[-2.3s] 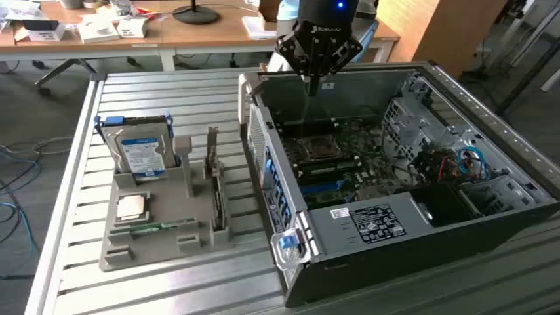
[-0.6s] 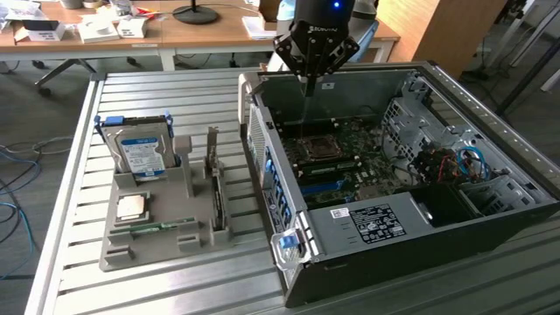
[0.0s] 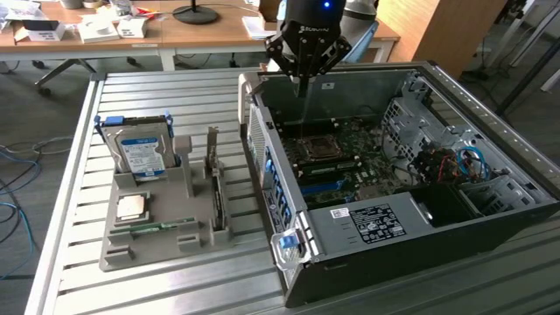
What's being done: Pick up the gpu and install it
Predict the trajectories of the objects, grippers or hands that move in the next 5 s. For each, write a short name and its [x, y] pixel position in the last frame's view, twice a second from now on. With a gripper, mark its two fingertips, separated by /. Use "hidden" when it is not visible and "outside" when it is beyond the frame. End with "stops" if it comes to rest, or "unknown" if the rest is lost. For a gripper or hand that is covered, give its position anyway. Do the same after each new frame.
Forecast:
gripper: [299, 91]/[299, 91] [293, 92]/[293, 92] [286, 92]/[285, 92] [277, 93]/[277, 93] [267, 94]/[266, 94] [257, 94]/[257, 94] [249, 95]/[248, 95] [240, 96]/[239, 96] [231, 96]/[230, 96] [223, 97]/[222, 97] [215, 98]/[215, 98]

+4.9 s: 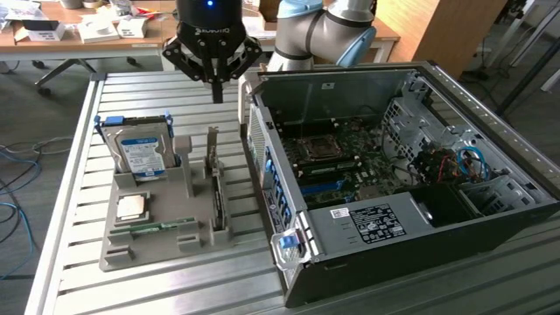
gripper: [217, 97]/[216, 97] [212, 98]/[211, 98] [212, 98]/[211, 98] [211, 100]/[211, 100] [210, 105]/[209, 105] [209, 109]/[209, 109] [210, 113]/[210, 113] [210, 116]/[210, 116] stops

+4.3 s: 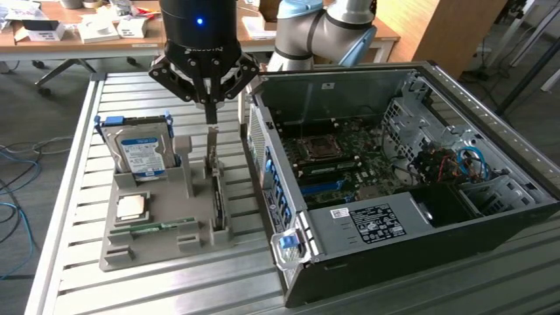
gripper: [211, 118]/[210, 118] [211, 118]/[210, 118] [211, 118]/[210, 118] [211, 118]/[210, 118] [211, 118]/[210, 118] [217, 118]/[204, 118] [222, 117]/[199, 118] [222, 119]/[199, 120] [222, 123]/[199, 125] [222, 128]/[200, 129] [222, 132]/[200, 133]

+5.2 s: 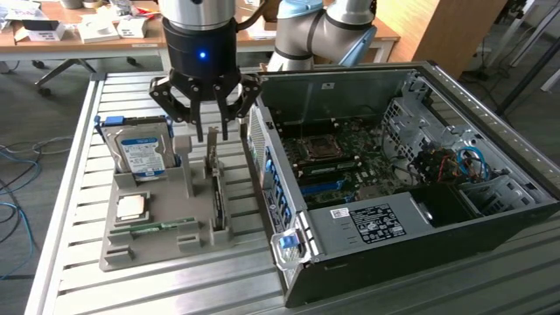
gripper: [222, 133]/[201, 135] [223, 137]/[201, 138] [223, 140]/[202, 142] [223, 143]/[202, 145] [223, 144]/[202, 146] [223, 145]/[202, 146] [223, 147]/[202, 149] [223, 151]/[203, 153] [223, 155]/[203, 156] [224, 158]/[204, 160] [224, 161]/[204, 163]

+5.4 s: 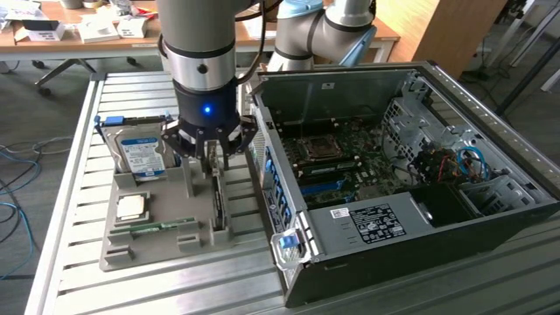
gripper: [224, 163]/[204, 165] [224, 164]/[205, 166] [224, 166]/[205, 168] [224, 168]/[205, 170] [225, 171]/[205, 173] [225, 173]/[206, 175] [225, 175]/[206, 177] [225, 178]/[206, 179] [225, 180]/[206, 181] stops

